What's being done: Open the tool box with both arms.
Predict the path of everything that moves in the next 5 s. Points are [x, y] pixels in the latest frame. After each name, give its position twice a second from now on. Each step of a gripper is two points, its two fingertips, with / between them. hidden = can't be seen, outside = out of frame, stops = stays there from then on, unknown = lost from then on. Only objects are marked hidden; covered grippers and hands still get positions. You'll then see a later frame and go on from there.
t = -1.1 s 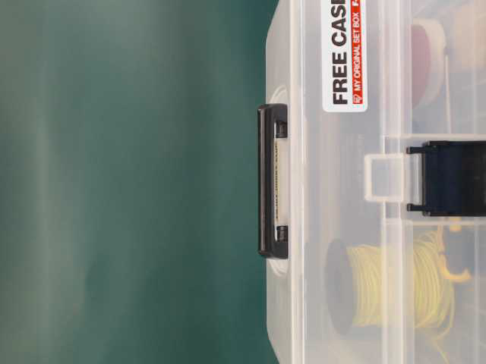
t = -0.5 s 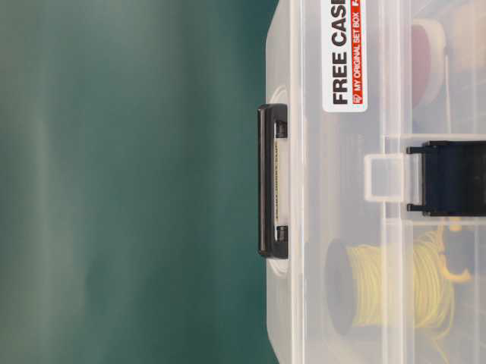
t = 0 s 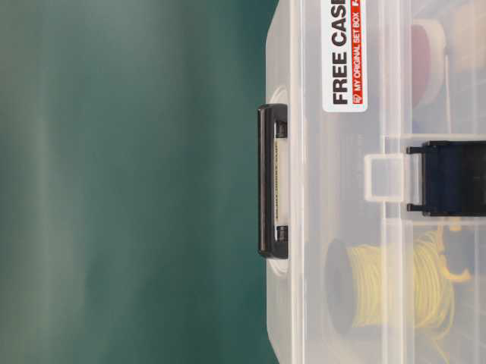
translucent plastic tool box lid: [330, 180] [330, 180] [327, 180] [317, 180] [308, 180] [284, 180] [266, 181] [243, 182] [233, 182] [234, 183] [239, 185]

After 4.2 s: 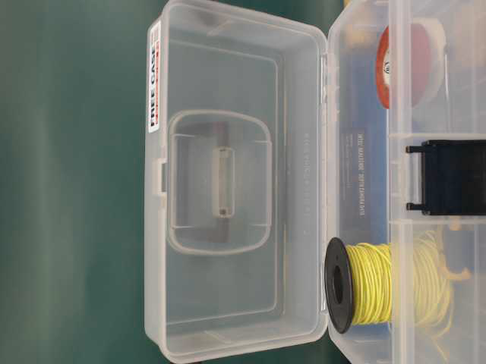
translucent plastic tool box lid: [232, 182] [236, 184] [241, 186] [246, 187] [259, 187] [267, 187] stops
left gripper: outside outside outside [202, 334]/[211, 335] outside outside [203, 361]/[208, 362] outside outside outside outside
right gripper: outside outside outside [216, 51]/[224, 48] [210, 22]/[217, 18] [212, 11]/[218, 7] [223, 18]/[230, 13] outside outside outside outside

